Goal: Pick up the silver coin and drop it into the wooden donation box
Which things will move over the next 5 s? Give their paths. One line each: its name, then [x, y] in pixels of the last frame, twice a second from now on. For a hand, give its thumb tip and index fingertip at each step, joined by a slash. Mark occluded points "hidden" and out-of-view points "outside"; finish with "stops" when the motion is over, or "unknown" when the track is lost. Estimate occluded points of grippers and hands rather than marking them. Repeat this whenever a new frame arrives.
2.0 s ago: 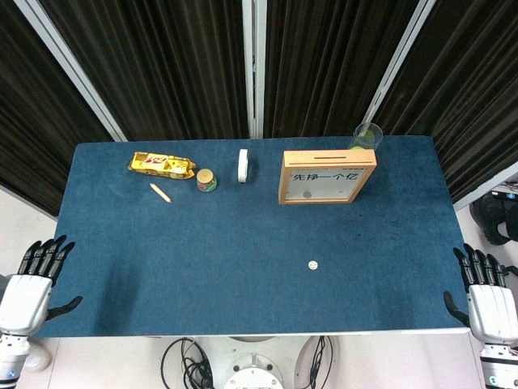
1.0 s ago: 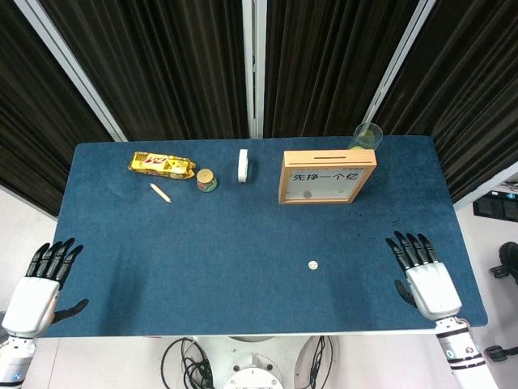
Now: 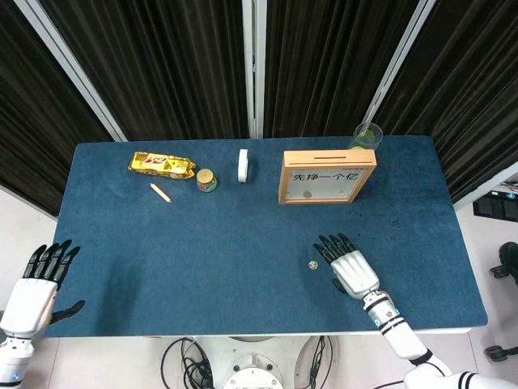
right robot hand: [333, 280]/[314, 244] [327, 276]/[312, 254] [322, 274]/[311, 257] [320, 274]/[309, 258] [319, 273]/[310, 259] [318, 270]/[310, 259] [317, 269]/[311, 260] [318, 268]/[314, 261] stops

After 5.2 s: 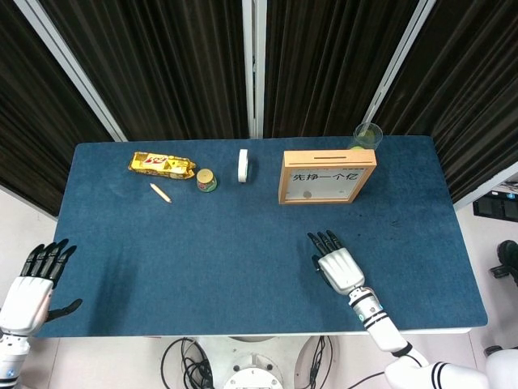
silver coin: hidden hidden hidden [330, 237] [347, 181] [353, 153] [344, 156] [336, 159] [334, 158] [325, 179] [319, 194]
right robot hand: [318, 269]/[315, 263] [318, 269]/[315, 262] [320, 264]/[317, 257] [332, 239]/[329, 233] [349, 183]/[347, 176] [355, 155]/[353, 148] [346, 159]/[345, 152] [338, 161]/[337, 155] [336, 160]/[335, 153] [336, 159]/[336, 145] [341, 157]/[339, 136]

